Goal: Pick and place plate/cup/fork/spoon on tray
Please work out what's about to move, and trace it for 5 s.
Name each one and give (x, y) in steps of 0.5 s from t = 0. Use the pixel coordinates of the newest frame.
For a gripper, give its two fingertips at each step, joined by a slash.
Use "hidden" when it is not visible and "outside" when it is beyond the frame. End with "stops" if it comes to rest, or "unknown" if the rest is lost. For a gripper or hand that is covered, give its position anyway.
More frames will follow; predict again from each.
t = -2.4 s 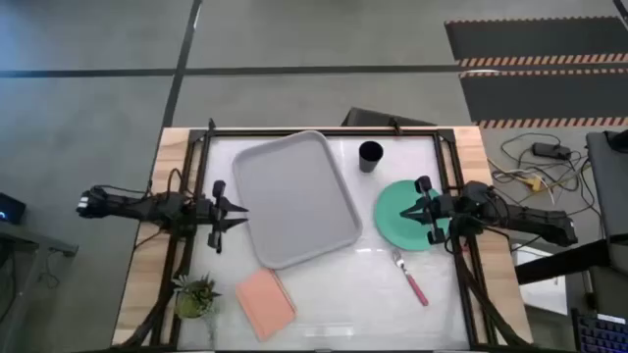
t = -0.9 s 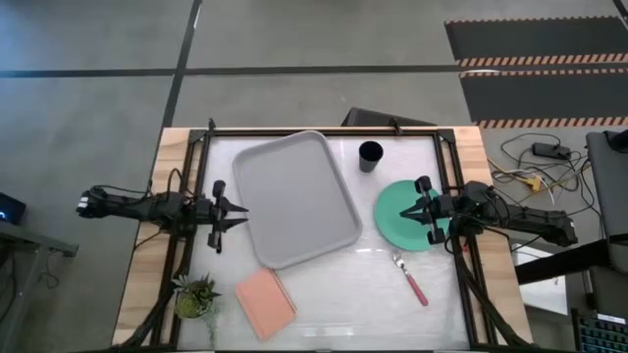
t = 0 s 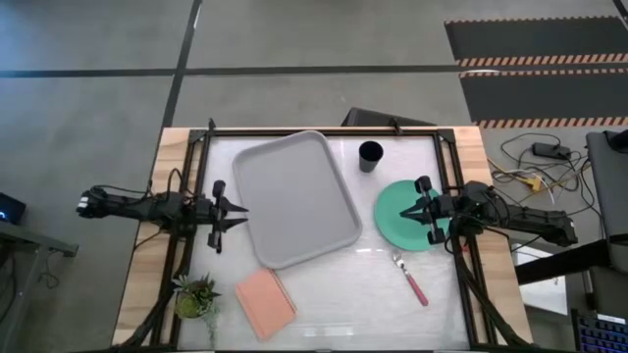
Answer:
robot's left gripper: (249, 213)/(248, 219) (248, 210)/(247, 217) (238, 200)/(238, 207) (237, 199)/(237, 206) (237, 199)/(237, 206) (235, 197)/(234, 204) (233, 194)/(233, 201) (233, 188)/(233, 194) stops
robot's right gripper: (397, 217)/(397, 217) (397, 210)/(397, 210) (396, 198)/(396, 198) (395, 185)/(395, 185) (392, 191)/(392, 191) (390, 225)/(390, 225) (382, 239)/(382, 239) (378, 236)/(385, 230) (377, 236)/(384, 229) (381, 233)/(382, 232) (388, 229)/(388, 229)

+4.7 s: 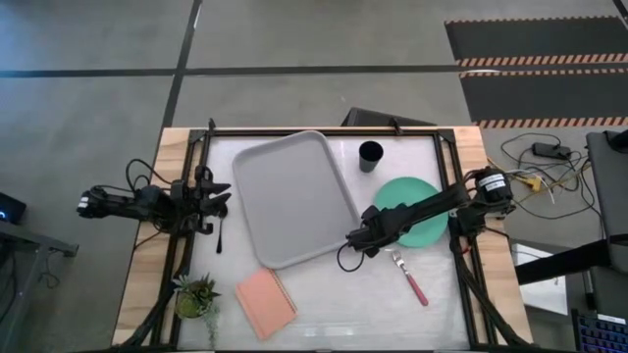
green plate: (410, 212) (395, 208) (379, 205) (357, 204) (324, 206) (305, 211) (295, 217) (292, 213) stops
robot's left gripper: (233, 187)/(233, 194) (233, 187)/(233, 194) (233, 187)/(233, 194) (233, 187)/(233, 194) (233, 187)/(233, 194) (233, 187)/(233, 194) (233, 187)/(233, 194) (233, 187)/(233, 194) (237, 190)/(237, 196) (256, 193)/(257, 198) (287, 212)/(287, 212)
robot's right gripper: (383, 232)/(383, 232) (389, 228)/(389, 228) (375, 228)/(375, 228) (351, 217)/(351, 217) (321, 225)/(321, 225) (314, 237)/(314, 237) (301, 248)/(301, 248) (300, 251)/(299, 244) (318, 243)/(318, 237) (337, 213)/(337, 213) (358, 216)/(358, 216)

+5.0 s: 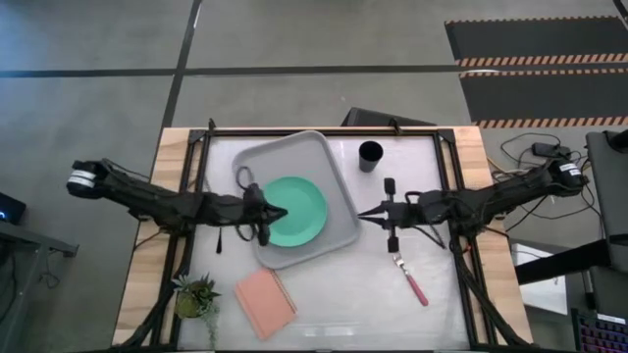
robot's left gripper: (287, 212)/(287, 212) (297, 211)/(297, 211) (298, 209)/(298, 209) (303, 211)/(303, 211) (310, 212)/(310, 212) (314, 207)/(314, 207) (310, 183)/(310, 183) (289, 178)/(289, 178) (270, 174)/(270, 174) (264, 174)/(264, 174) (264, 174)/(264, 174)
robot's right gripper: (358, 216)/(358, 216) (366, 212)/(366, 212) (365, 213)/(365, 213) (365, 210)/(365, 210) (365, 210)/(365, 210) (366, 205)/(366, 205) (373, 182)/(373, 182) (364, 169)/(364, 169) (363, 156)/(363, 156) (359, 158)/(365, 154) (358, 160)/(364, 155)

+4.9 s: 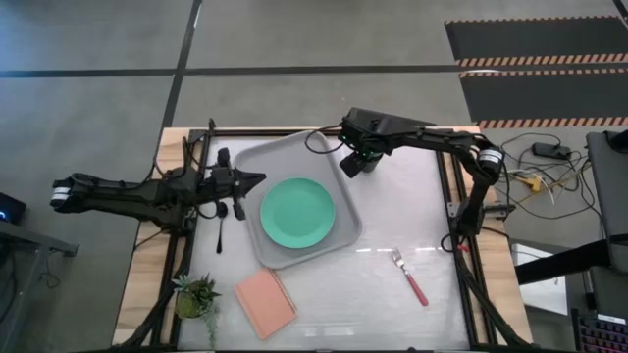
black cup: (370, 157) (370, 157) (368, 157) hidden hidden hidden (313, 139) stops
robot's left gripper: (264, 174)/(264, 174) (264, 174)/(264, 174) (264, 174)/(264, 174) (264, 174)/(264, 174) (264, 173)/(264, 173) (264, 173)/(264, 173) (264, 173)/(264, 173) (264, 173)/(264, 173) (264, 173)/(264, 173) (268, 174)/(268, 174) (263, 189)/(263, 189)
robot's right gripper: (358, 160)/(365, 155) (360, 157)/(361, 157) (360, 155)/(360, 155) (355, 152)/(355, 152) (332, 142)/(332, 142) (314, 140)/(314, 140) (313, 141)/(313, 141) (310, 141)/(311, 138) (319, 147)/(323, 140) (324, 189)/(326, 182) (348, 213)/(349, 208)

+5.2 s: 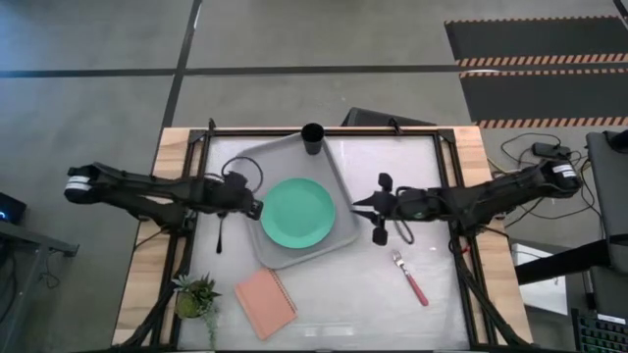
black spoon: (221, 227) (221, 227) (221, 227) (221, 227) (221, 227) (221, 227) (221, 227) (222, 227) (230, 218) (241, 201) (253, 185)
robot's left gripper: (249, 200)/(249, 200) (226, 216)/(226, 216) (225, 222)/(225, 222) (224, 222)/(224, 222) (235, 227)/(235, 227) (220, 226)/(220, 226) (219, 226)/(223, 227) (219, 227)/(225, 228) (222, 226)/(222, 226) (233, 210)/(234, 210) (253, 183)/(253, 183)
robot's right gripper: (351, 210)/(352, 205) (359, 206)/(360, 201) stops

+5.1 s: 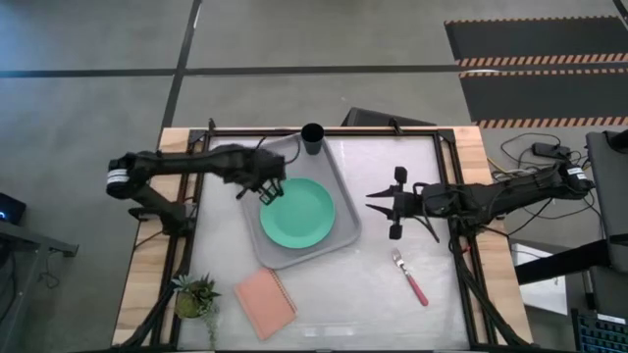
black spoon: (255, 181) (264, 159) (267, 152) (267, 153) stops
robot's left gripper: (256, 177)/(256, 177) (268, 159)/(268, 159) (267, 154)/(267, 154) (268, 155)/(268, 155) (269, 153)/(269, 153) (267, 159)/(267, 159) (269, 157)/(269, 158) (266, 154)/(267, 158) (274, 158)/(276, 162) (280, 172)/(282, 176) (280, 173)/(282, 177)
robot's right gripper: (365, 204)/(366, 197) (379, 200)/(379, 195) (378, 201)/(379, 195) (378, 201)/(379, 196) (378, 201)/(379, 196) (378, 201)/(379, 195) (378, 201)/(379, 195) (378, 201)/(379, 195) (374, 215)/(375, 210) (391, 248)/(393, 245) (408, 273)/(413, 267)

